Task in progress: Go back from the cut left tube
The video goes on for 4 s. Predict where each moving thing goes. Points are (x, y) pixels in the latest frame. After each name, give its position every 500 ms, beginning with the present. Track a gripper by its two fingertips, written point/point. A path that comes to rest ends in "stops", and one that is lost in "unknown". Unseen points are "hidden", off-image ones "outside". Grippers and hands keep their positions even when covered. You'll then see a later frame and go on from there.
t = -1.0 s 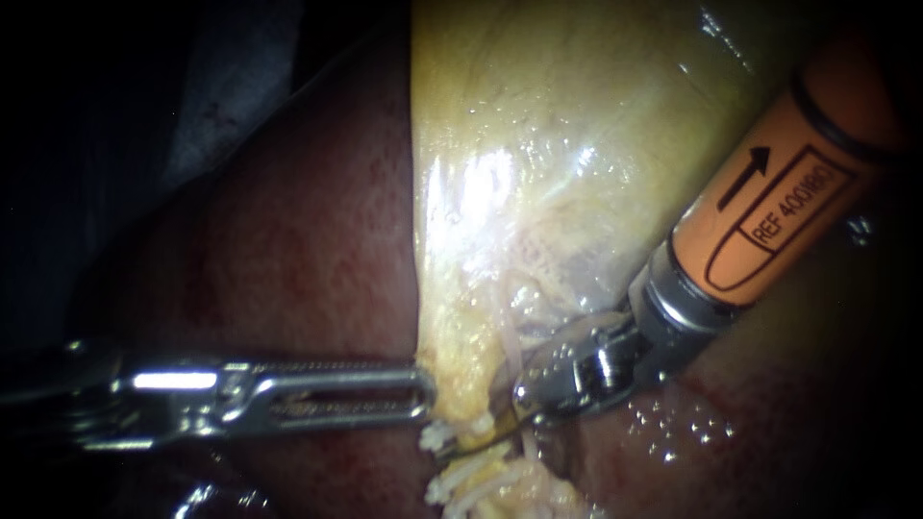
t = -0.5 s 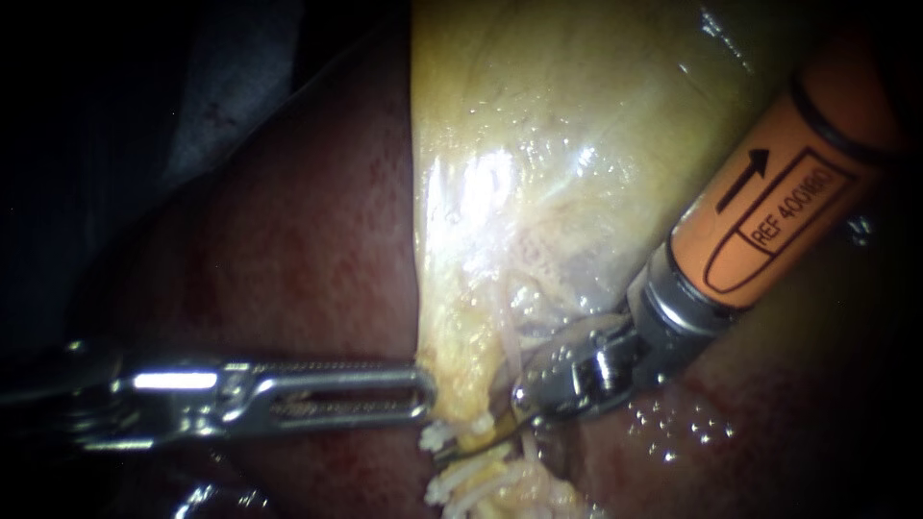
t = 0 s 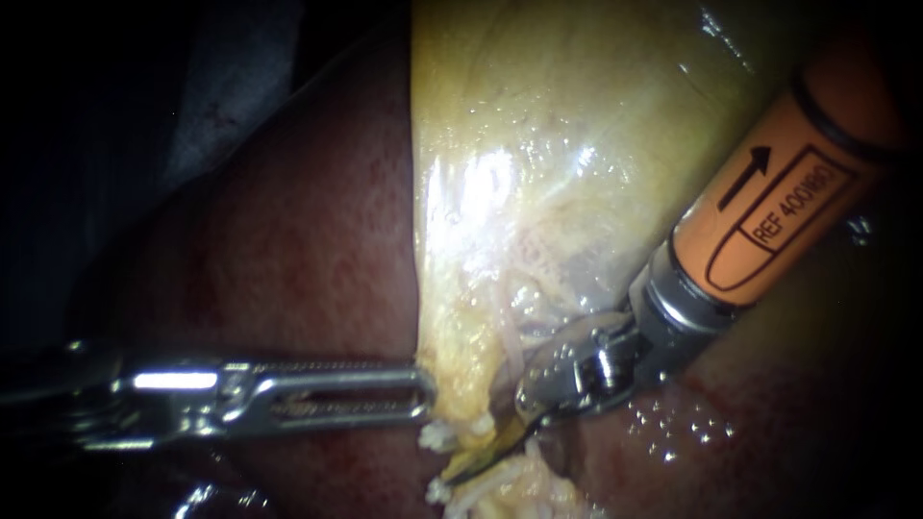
yellow gallbladder: (577, 166) (577, 166) (577, 166) (577, 166) (577, 166) (586, 163) (601, 156) (613, 152) (619, 151)
left gripper: (428, 382)/(434, 396) (428, 382)/(434, 396) (424, 379)/(430, 394) (424, 378)/(430, 392) (424, 378)/(430, 392) (437, 364)/(443, 378) (460, 328)/(466, 341) (480, 305)/(486, 318) (493, 301)/(499, 314)
right gripper: (446, 486)/(444, 470) (447, 490)/(446, 476) (469, 489)/(456, 448) (583, 430)/(552, 368) (679, 332)/(645, 257) (686, 323)/(650, 241) stops

